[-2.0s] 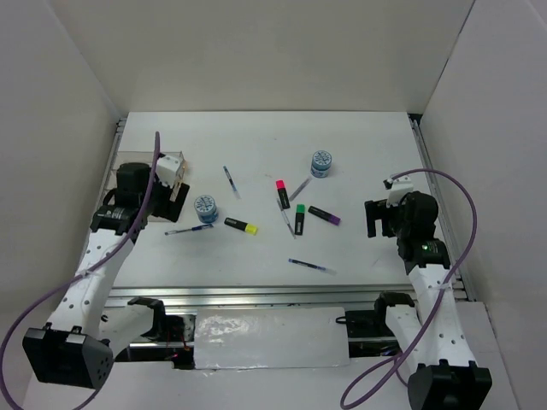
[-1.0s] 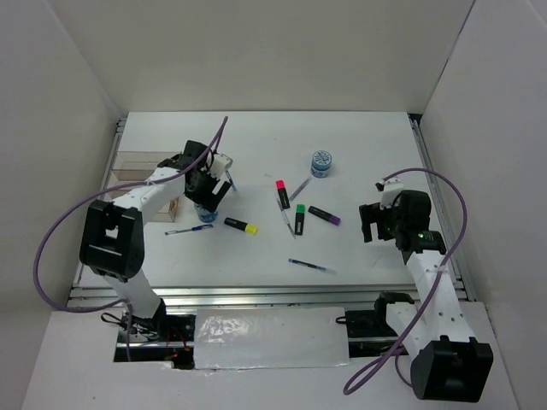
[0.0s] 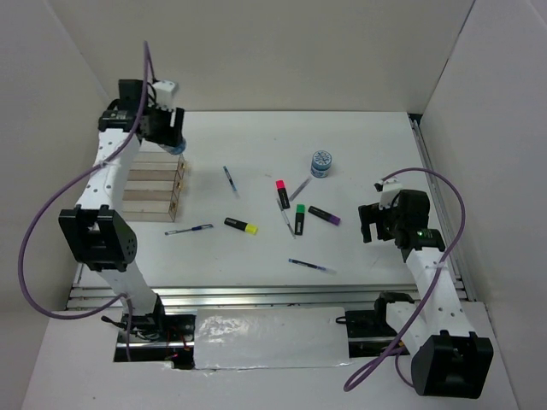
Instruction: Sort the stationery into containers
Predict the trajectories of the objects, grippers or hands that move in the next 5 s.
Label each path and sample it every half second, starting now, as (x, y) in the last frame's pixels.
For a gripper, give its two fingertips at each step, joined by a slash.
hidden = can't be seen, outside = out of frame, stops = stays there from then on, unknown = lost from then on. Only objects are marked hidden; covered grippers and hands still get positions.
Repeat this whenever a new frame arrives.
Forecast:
blue round jar: (173, 142) (123, 145) (129, 155) (131, 161) (132, 165) stops
blue round jar: (320, 164) (320, 164) (320, 164) (320, 164) (320, 164) (320, 164) (319, 165) (307, 167) (280, 170) (229, 232) (228, 264)
robot's left gripper: (160, 135)/(181, 140) (110, 141)/(132, 141) (119, 153)/(139, 154) (119, 158)/(139, 158) (118, 155)/(142, 156) (108, 129)/(136, 130) (120, 154)/(146, 155) (119, 155)/(145, 156) (117, 159)/(142, 160) (123, 177)/(148, 178) (129, 183)/(153, 187)
robot's right gripper: (362, 229)/(390, 222) (362, 230)/(389, 223) (362, 231)/(389, 225) (362, 232)/(389, 225) (366, 183)/(395, 177) (322, 149)/(347, 144) (306, 162)/(330, 158) (310, 163)/(327, 159) (273, 172)/(288, 160) (226, 234)/(234, 215) (222, 270)/(230, 245)

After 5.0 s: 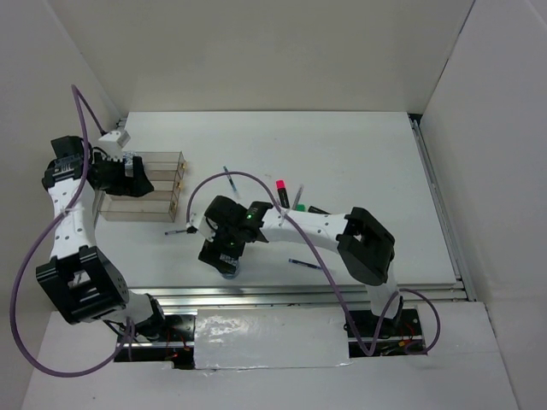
blue round jar: (228, 264) (228, 264) (228, 264) (228, 264) (226, 251) (199, 201) (165, 154) (161, 156) (159, 158) (165, 162) (167, 163)
robot's left gripper: (129, 183)/(153, 187) (172, 205)/(188, 221) (225, 241)/(228, 267) (229, 245)/(232, 272) (226, 248)/(229, 269) (200, 167)/(213, 182) (147, 146)/(165, 150) (147, 150)/(165, 154) (150, 153)/(168, 158) (157, 158)/(174, 163) (144, 136)/(166, 142)
robot's right gripper: (222, 270)/(230, 244) (266, 178)/(287, 158) (333, 186)/(358, 179) (335, 184)/(359, 179) (335, 183)/(359, 179) (332, 186)/(355, 182) (328, 187)/(350, 183) stops

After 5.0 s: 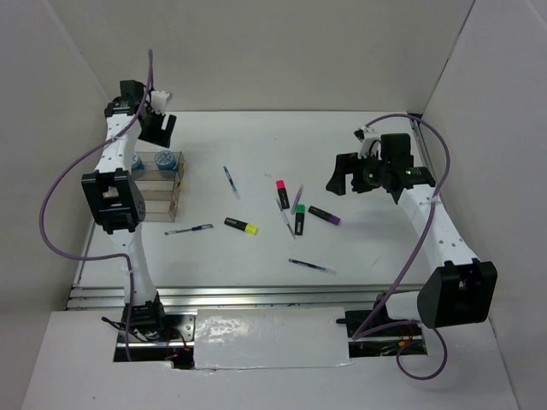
yellow highlighter: (241, 225) (241, 225) (241, 225) (241, 225) (241, 225) (239, 225) (186, 166) (156, 174) (147, 177) (148, 193) (148, 196)
purple highlighter: (324, 215) (324, 215) (324, 215) (324, 215) (324, 215) (324, 215) (324, 215) (326, 213) (325, 212) (321, 199) (260, 222)
robot's left gripper: (146, 138)/(168, 145) (147, 145)/(165, 155) (200, 211)/(211, 228) (235, 209)/(237, 227) (246, 217)/(245, 233) (240, 222)/(240, 229) (186, 162)/(189, 169) (156, 168)/(158, 176) (148, 171)/(148, 180) (144, 157)/(147, 176) (123, 134)/(142, 156)
robot's right gripper: (327, 186)/(350, 182) (333, 192)/(355, 185) (337, 206)/(359, 199) (333, 211)/(355, 203) (331, 211)/(352, 203) (328, 218)/(348, 208) (322, 214)/(333, 205) (324, 215)/(329, 210) (325, 216)/(329, 211) (323, 209)/(328, 204) (251, 217)/(254, 210)

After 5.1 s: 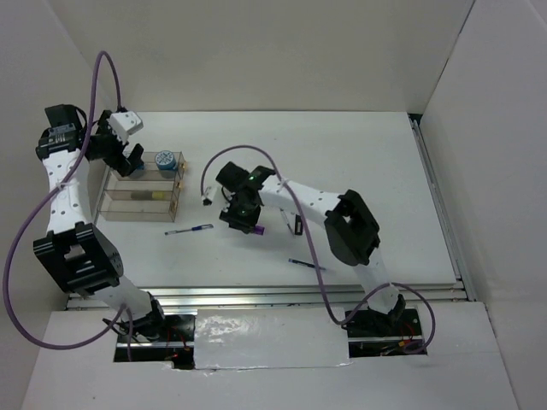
purple highlighter: (247, 228) (248, 241) (248, 241) (248, 241) (236, 228) (179, 177) (153, 176) (155, 184) stops
robot's left gripper: (126, 140)/(145, 162) (161, 177)/(174, 199) (222, 207)/(229, 230) (247, 235)/(254, 251) (241, 227)/(245, 234) (182, 166)/(184, 175) (156, 169)/(156, 177) (155, 170)/(155, 182) (151, 151)/(156, 167) (139, 126)/(161, 145) (176, 159)/(191, 167)
robot's right gripper: (247, 231)/(249, 224) (247, 246)/(254, 230) (303, 197)/(317, 191) (324, 214)/(339, 212) (324, 216)/(337, 212) (303, 197)/(315, 193) (288, 187)/(301, 185) (281, 185)/(297, 185) (275, 184)/(289, 183) (278, 191)/(288, 190) (279, 185)/(286, 184)

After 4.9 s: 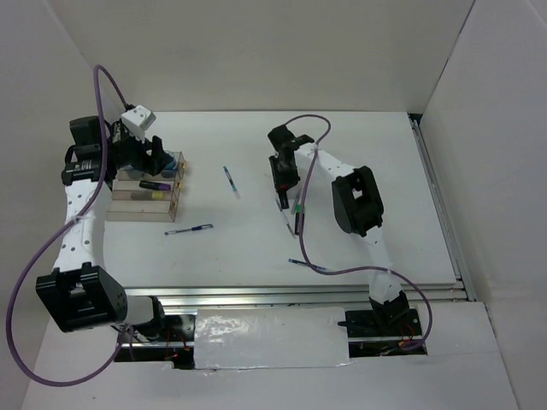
pink highlighter: (283, 195) (275, 165) (265, 171) (256, 176) (217, 170) (153, 164) (146, 174) (145, 186) (138, 187) stops
robot's left gripper: (155, 145)/(173, 157) (216, 170)/(231, 177) (249, 176)/(263, 181) (260, 179)/(262, 179) (219, 173)/(221, 174) (152, 163)/(152, 166) (146, 172)/(146, 174) (148, 169)/(147, 183) (137, 123)/(145, 136) (133, 116)/(161, 133) (164, 142)/(186, 156)
robot's right gripper: (279, 190)/(286, 189) (279, 143)/(287, 144) (261, 165)/(270, 166) (256, 169)/(264, 170) (283, 155)/(298, 160) (292, 195)/(309, 198) (293, 200)/(310, 202) (293, 204)/(311, 206) (297, 204)/(311, 206) (297, 214)/(310, 214) (300, 212)/(308, 213)

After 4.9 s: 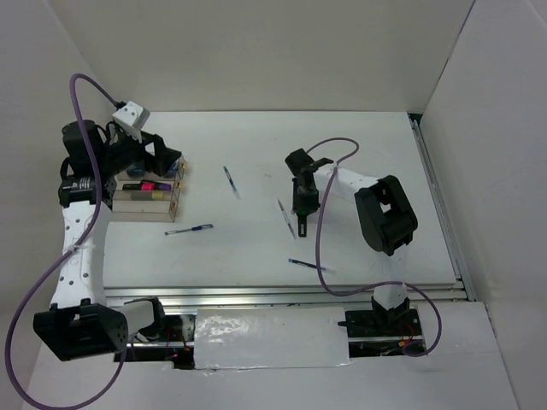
green highlighter: (302, 222) (301, 173) (287, 179) (286, 182) (289, 182) (289, 183) (286, 185) (279, 186) (204, 180) (134, 176) (122, 177)
robot's left gripper: (158, 137)/(181, 152) (229, 187)/(244, 196) (273, 165)/(289, 173) (283, 170)/(296, 177) (265, 168)/(280, 175) (266, 173)/(280, 180) (277, 180)/(287, 185) (281, 187)/(284, 188) (213, 173)/(216, 175) (130, 175)/(131, 179) (136, 174)/(136, 179)
robot's right gripper: (300, 213)/(307, 213) (299, 160)/(307, 162) (279, 166)/(286, 169) (284, 168)/(292, 171) (287, 167)/(294, 170) (287, 168)/(294, 172) (283, 172)/(290, 175) (281, 175)/(287, 178) (293, 166)/(305, 172) (294, 174)/(305, 178) (289, 181)/(301, 184)

